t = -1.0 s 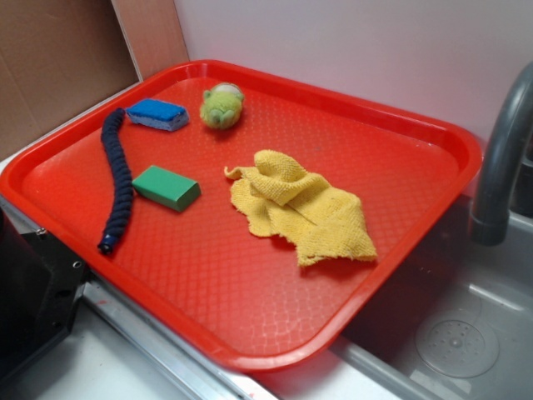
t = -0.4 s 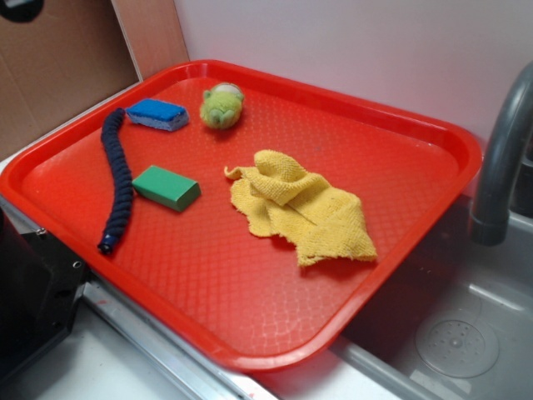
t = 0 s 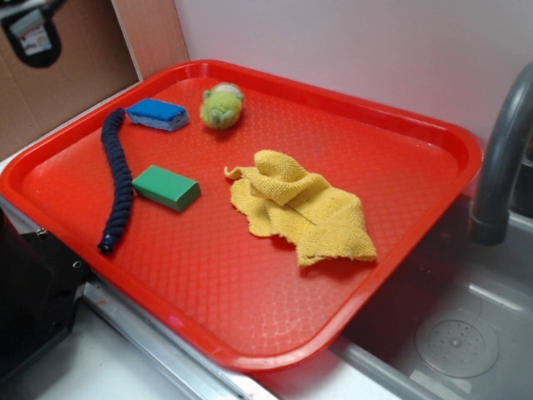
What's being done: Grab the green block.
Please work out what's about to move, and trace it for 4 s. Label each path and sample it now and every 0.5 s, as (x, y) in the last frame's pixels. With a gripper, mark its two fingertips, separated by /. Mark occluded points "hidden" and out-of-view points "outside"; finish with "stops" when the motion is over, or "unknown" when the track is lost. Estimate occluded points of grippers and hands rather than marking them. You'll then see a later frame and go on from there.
green block: (167, 188) (167, 188) (167, 188) (167, 188) (167, 189) (167, 189) (162, 185) (141, 136) (112, 60)
robot's right gripper: (43, 22)/(59, 48) (95, 56)/(83, 99) (139, 82)/(117, 129) (164, 118)/(133, 167) (183, 150)/(152, 198) (195, 174)/(164, 220) (192, 181)/(169, 214) (177, 125)/(177, 155) (126, 58)/(155, 71)

